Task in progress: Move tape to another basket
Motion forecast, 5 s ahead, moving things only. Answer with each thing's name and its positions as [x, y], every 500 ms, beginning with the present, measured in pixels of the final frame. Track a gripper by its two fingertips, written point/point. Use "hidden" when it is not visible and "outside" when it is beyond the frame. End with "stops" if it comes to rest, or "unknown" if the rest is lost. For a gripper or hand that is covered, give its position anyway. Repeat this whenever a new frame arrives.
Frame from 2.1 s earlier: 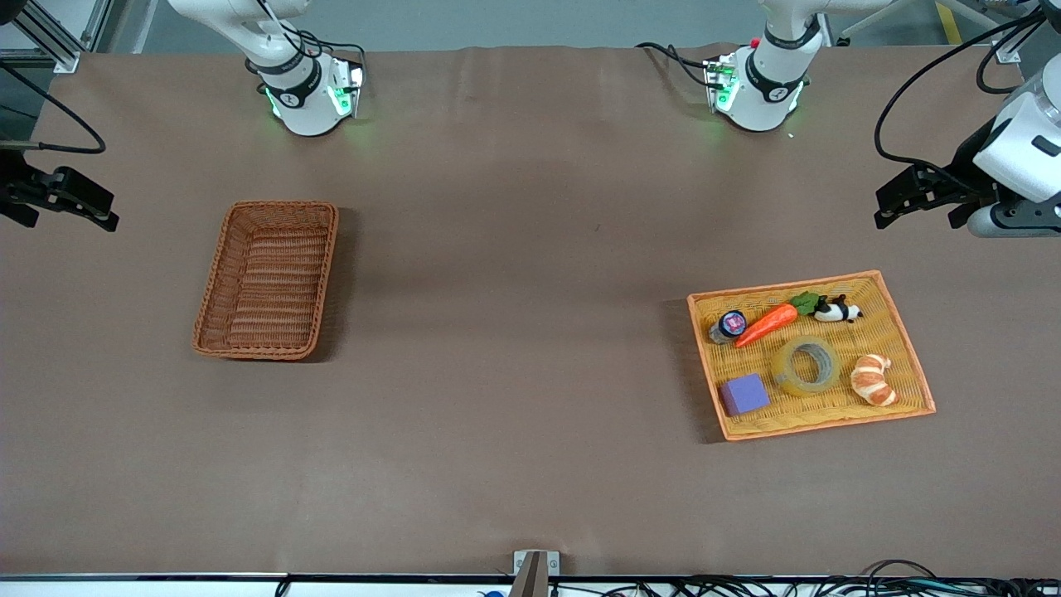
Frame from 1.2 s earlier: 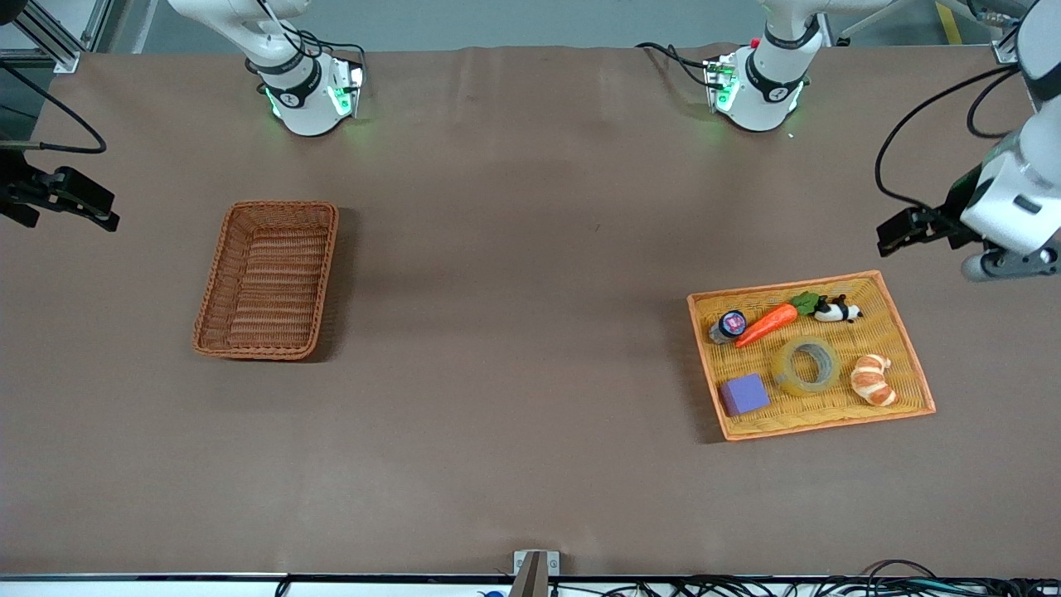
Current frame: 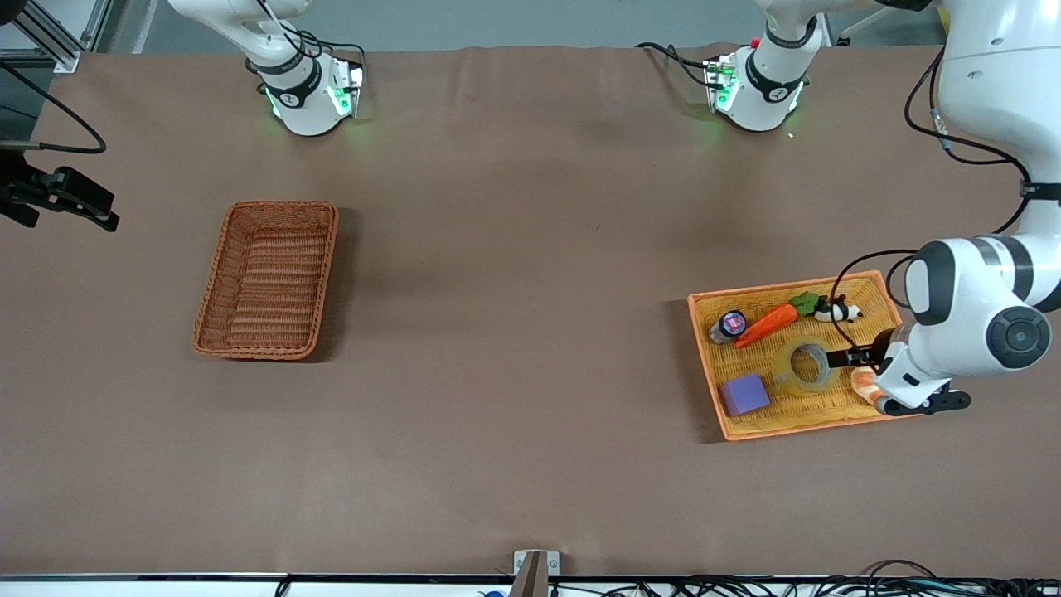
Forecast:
yellowish tape roll: [806, 365] [806, 365] [806, 365] [812, 363] [836, 355] hidden hidden [506, 309] [492, 307] stops
robot's left gripper: [833, 360]/[881, 354] [812, 367]/[855, 363] [809, 364]/[841, 360] [820, 366]/[831, 365] [845, 353]/[858, 353] [725, 336]/[737, 338] [576, 309]/[587, 310] [514, 310]/[524, 312] [504, 310]/[519, 314] [526, 317]/[576, 324] [663, 328]/[724, 329]
robot's right gripper: [38, 220]/[112, 224] [41, 220]/[115, 224] [42, 220]/[117, 224] [44, 221]/[118, 224] [43, 221]/[118, 224] [43, 221]/[117, 224] [36, 221]/[111, 223] [41, 232]/[115, 234] [48, 239]/[121, 240] [60, 241]/[133, 241] [202, 284]/[266, 281]

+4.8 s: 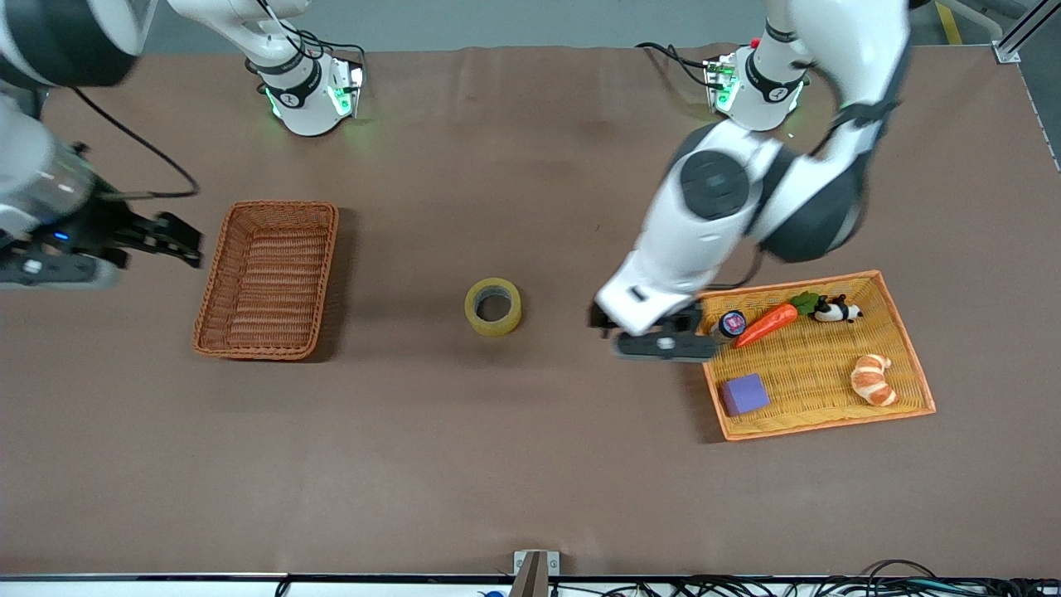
yellowish tape roll: [492, 307] [492, 307] [492, 307] [492, 307] [492, 307] [492, 310] [456, 319] [368, 312] [301, 292] [276, 278] [281, 278]
robot's left gripper: [605, 332]/[662, 335] [726, 301]/[789, 304] [803, 258]/[873, 261] [805, 235]/[874, 235] [815, 239]/[883, 237] [826, 234]/[894, 233] [842, 219]/[910, 219] [848, 219]/[914, 219] stops
robot's right gripper: [127, 261]/[195, 261] [309, 310]/[365, 306] [428, 312]/[474, 311] [447, 316]/[491, 312] [453, 316]/[494, 312] [466, 319]/[481, 317] [441, 324]/[452, 324] [338, 324]/[350, 324] [239, 304]/[250, 302] [255, 283]/[266, 281] [254, 282]/[264, 280]

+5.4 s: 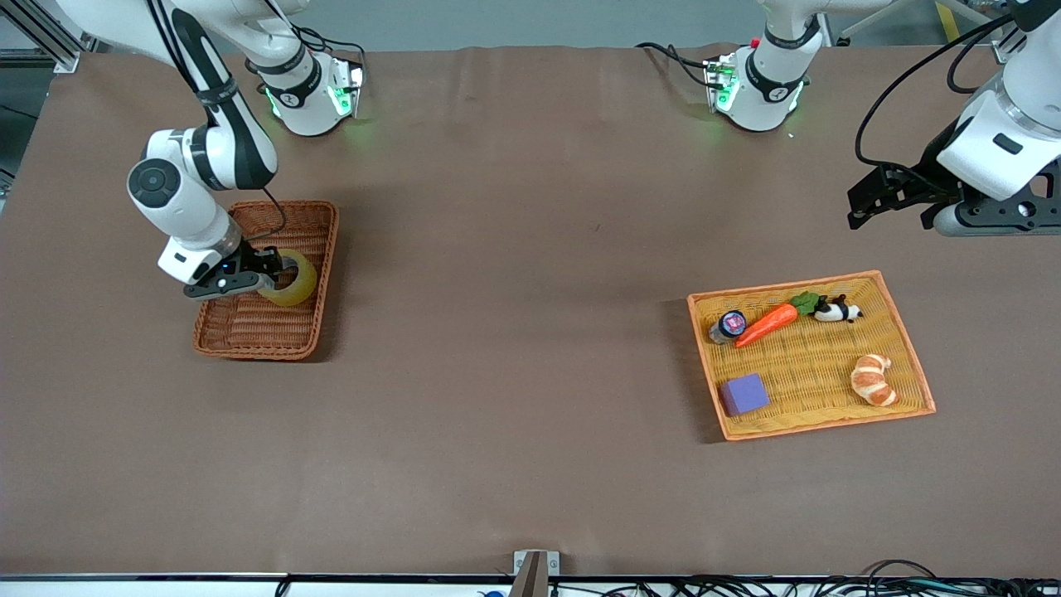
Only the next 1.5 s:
robot's right gripper: [239, 285]/[271, 278] [164, 294]/[219, 289] [94, 290]/[161, 295] [29, 210]/[102, 219]

